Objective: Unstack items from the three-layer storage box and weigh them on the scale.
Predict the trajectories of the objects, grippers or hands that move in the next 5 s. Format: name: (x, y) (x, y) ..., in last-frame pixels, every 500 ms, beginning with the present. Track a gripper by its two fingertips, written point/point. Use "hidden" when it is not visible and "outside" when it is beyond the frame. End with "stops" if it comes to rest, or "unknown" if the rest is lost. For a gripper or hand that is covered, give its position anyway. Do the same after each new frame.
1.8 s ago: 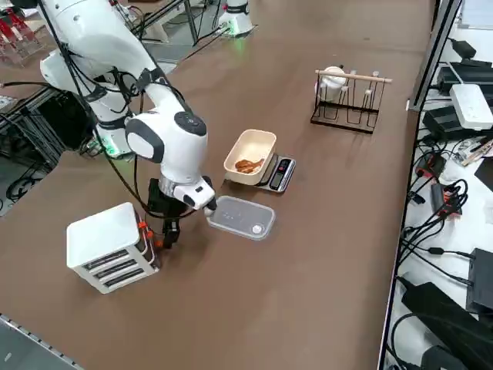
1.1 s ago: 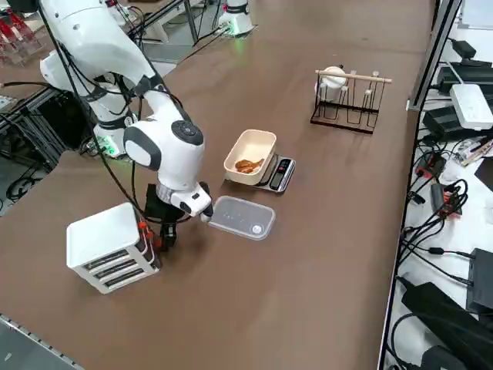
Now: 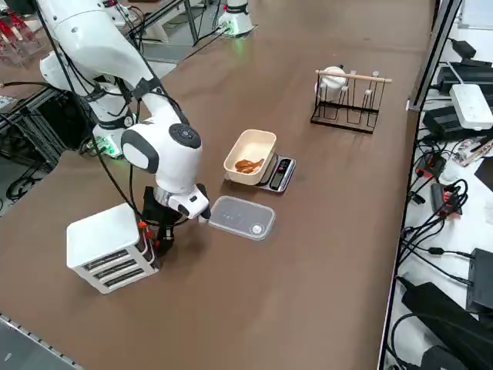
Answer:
dark translucent drawer with orange knob: (136, 253) (137, 253) (138, 252) (146, 249) (160, 243) (172, 238) stops
golden fried chicken piece: hidden hidden hidden hidden (168, 240) (179, 235) stops
gripper: (161, 251)/(161, 242) (161, 249)/(161, 246) (162, 248)/(162, 245) (173, 243)/(173, 241) (190, 235)/(190, 232) (199, 230)/(199, 228) (210, 231)/(207, 217) (199, 221)/(194, 201) (174, 239)/(171, 218) (176, 243)/(173, 223) (179, 247)/(176, 229)

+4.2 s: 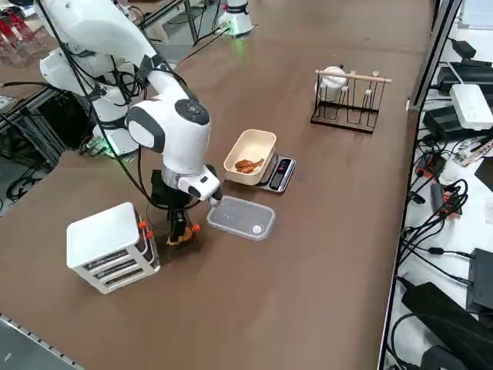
golden fried chicken piece: (180, 236) (180, 236) (179, 236) (179, 235) (197, 202) (221, 159) (242, 152) (253, 153) (256, 151) stops
gripper: (173, 241)/(170, 220) (178, 247)/(175, 227) (179, 248)/(176, 229) (180, 246)/(178, 234) (184, 219)/(183, 208) (215, 165)/(216, 152) (244, 150)/(248, 139) (240, 160)/(249, 137) (209, 187)/(210, 176) (201, 207)/(201, 207) (204, 214)/(204, 214)

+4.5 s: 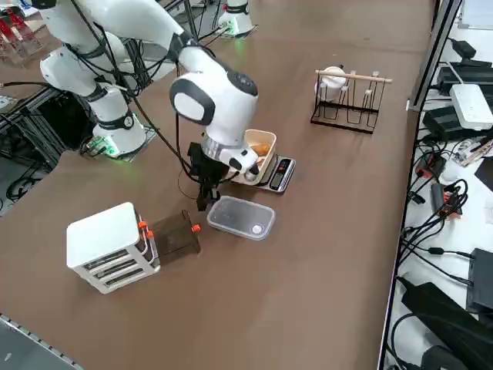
dark translucent drawer with orange knob: (173, 237) (168, 239) (163, 242) (158, 244) (146, 249) (136, 253) stops
gripper: (201, 207)/(201, 207) (204, 214)/(204, 214) (193, 220)/(193, 220) (179, 228)/(179, 228) (162, 238)/(162, 238) (159, 241)/(159, 240) (158, 241)/(158, 241) (169, 233)/(169, 232) (200, 195)/(200, 193) (213, 176)/(215, 173) (214, 161)/(228, 145)

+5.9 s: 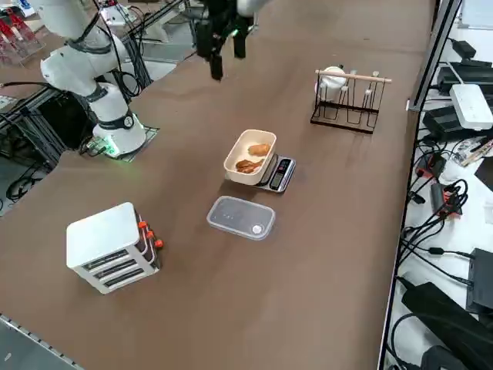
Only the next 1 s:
gripper: (216, 79)/(240, 59) (245, 53)/(261, 35) (239, 53)/(254, 37)

